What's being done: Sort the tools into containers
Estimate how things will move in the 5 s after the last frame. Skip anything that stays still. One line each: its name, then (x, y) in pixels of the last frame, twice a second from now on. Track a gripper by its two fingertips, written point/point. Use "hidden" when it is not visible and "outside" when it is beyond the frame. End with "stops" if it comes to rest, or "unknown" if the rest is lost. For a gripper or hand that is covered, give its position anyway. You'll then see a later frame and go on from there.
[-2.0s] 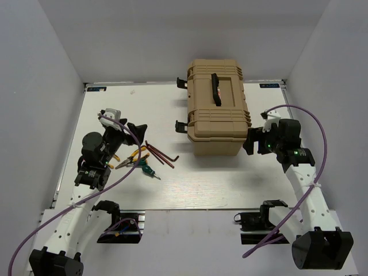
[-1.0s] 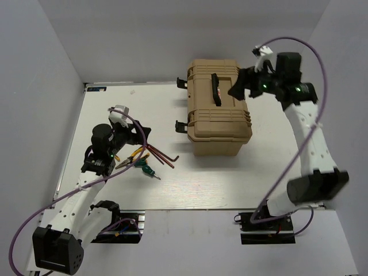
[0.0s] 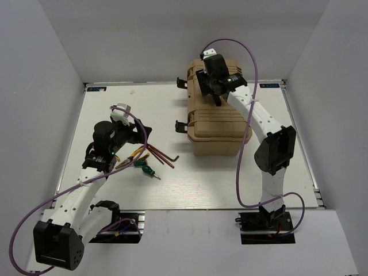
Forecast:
tan toolbox: (218, 107) (219, 107) (219, 107) (216, 109) (217, 107) (221, 106) (222, 106) (224, 105) (230, 103) (234, 103) (233, 103)
robot's left gripper: (136, 125)/(151, 128) (136, 124)/(151, 128) (138, 125)/(152, 129) (147, 126)/(158, 130) (161, 116)/(170, 119) (183, 109)/(194, 113) (187, 117)/(199, 122) (189, 117)/(197, 120) (189, 116)/(196, 118) stops
robot's right gripper: (206, 89)/(218, 85) (214, 86)/(218, 85) (215, 86)/(219, 84) (213, 87)/(217, 86) (222, 80)/(226, 80) (235, 79)/(239, 79) (240, 77)/(243, 79) (254, 76)/(256, 79) (272, 81)/(273, 83) (278, 85)/(280, 88) (296, 83)/(304, 88)

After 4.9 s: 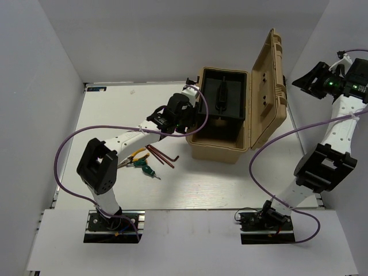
tan toolbox: (233, 103) (233, 103) (232, 104) (231, 104) (231, 104) (231, 103) (231, 103) (231, 103) (231, 103) (229, 103) (225, 102)
robot's left gripper: (189, 115)/(196, 118) (189, 115)/(196, 117) (188, 116)/(194, 118) (187, 120)/(194, 124) (187, 118)/(194, 121) (186, 120)/(192, 120) (186, 121)/(192, 120) (185, 119)/(192, 120) (183, 119)/(193, 122) (185, 120)/(192, 121) (180, 127)/(186, 127)
robot's right gripper: (293, 83)/(301, 88) (306, 77)/(315, 77) (303, 80)/(313, 81) (299, 81)/(309, 81) (294, 82)/(306, 81) (292, 84)/(303, 83) (291, 84)/(301, 84) (291, 84)/(301, 84) (291, 85)/(301, 84) (290, 86)/(300, 86) (289, 88)/(299, 87)

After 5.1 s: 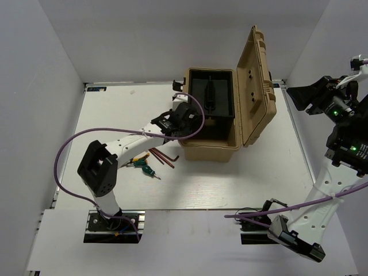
robot's left gripper: (180, 127)/(186, 127) (183, 124)/(189, 124) (184, 124)/(190, 124) (183, 124)/(198, 124) (182, 114)/(200, 115) (156, 119)/(176, 121) (131, 138)/(145, 136) (118, 158)/(133, 154) (111, 154)/(128, 151) (113, 153)/(130, 151) (114, 153)/(130, 151)
robot's right gripper: (289, 88)/(299, 87) (289, 89)/(299, 88) (287, 91)/(298, 90) (285, 93)/(296, 92) (278, 90)/(288, 86) (264, 68)/(268, 62) (189, 100)/(191, 98) (165, 160)/(168, 153) (148, 173)/(154, 161) (146, 174)/(152, 162) (147, 171)/(150, 166)

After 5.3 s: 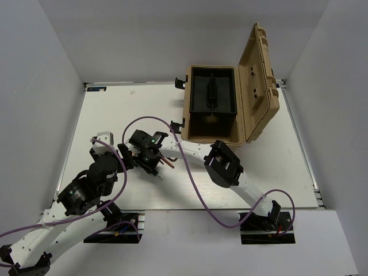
stubby green screwdriver: (154, 172) (155, 170) hidden hidden hidden (226, 98) hidden hidden hidden hidden hidden
green screwdriver with orange cap: (138, 163) (138, 163) (138, 163) hidden hidden hidden hidden (138, 163) (139, 165) (142, 168) (145, 170)
robot's left gripper: (114, 153)/(130, 151) (115, 152)/(129, 150) (126, 149)/(140, 150) (134, 152)/(151, 157) (133, 155)/(150, 159) (134, 158)/(151, 159) (136, 165)/(147, 161) (134, 154)/(150, 153) (138, 160)/(151, 162) (142, 164)/(152, 166) (144, 165)/(151, 167)
robot's right gripper: (149, 172)/(152, 166) (145, 164)/(148, 158) (170, 110)/(175, 104) (208, 89)/(214, 84) (219, 88)/(224, 84) (215, 95)/(227, 88) (209, 110)/(209, 110) (207, 115)/(208, 114) (207, 116)/(208, 116) (207, 117)/(208, 116) (205, 119)/(210, 115)

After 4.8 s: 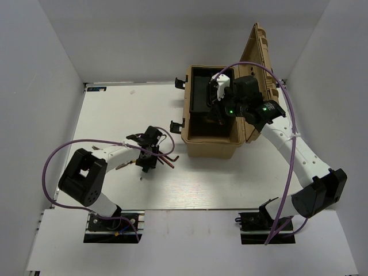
green screwdriver with orange cap: (145, 170) hidden (206, 84) (216, 83) hidden hidden (223, 106) stops
robot's left gripper: (144, 166)/(152, 167) (152, 134)/(160, 135) (197, 88)/(204, 89) (219, 83)/(224, 84) (221, 88)/(229, 88) (188, 95)/(188, 95) (119, 130)/(132, 130) (111, 132)/(125, 130) stops
robot's right gripper: (207, 116)/(208, 116) (209, 117)/(209, 117) (231, 103)/(231, 103) (235, 103)/(235, 103) (231, 105)/(232, 105) (206, 124)/(209, 121) (167, 150)/(167, 150) (167, 164)/(167, 163) (167, 165)/(169, 163) (167, 165)/(170, 161) (169, 162)/(169, 161)

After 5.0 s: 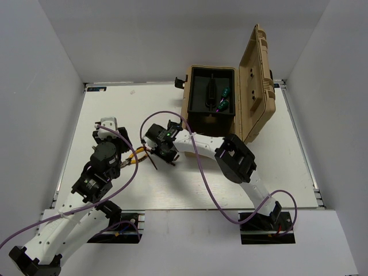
large brown hex key: (159, 155) (159, 156) (161, 160) (162, 164) (162, 163) (162, 162) (163, 163) (160, 141) (189, 104) (198, 90) (197, 92)
robot's left gripper: (111, 132)/(125, 130) (111, 132)/(125, 130) (111, 132)/(125, 130) (111, 132)/(125, 130) (111, 132)/(125, 130) (111, 132)/(125, 130) (111, 132)/(125, 130) (117, 131)/(123, 131) (138, 136)/(150, 139) (143, 150)/(156, 150) (145, 157)/(157, 155)
robot's right gripper: (169, 162)/(169, 161) (167, 161)/(167, 161) (165, 160)/(166, 159) (172, 171)/(172, 170) (169, 170)/(171, 167) (161, 165)/(162, 162) (162, 165)/(163, 164) (155, 147)/(156, 147) (186, 102)/(187, 102) (195, 88)/(196, 88) (196, 89)/(205, 89)

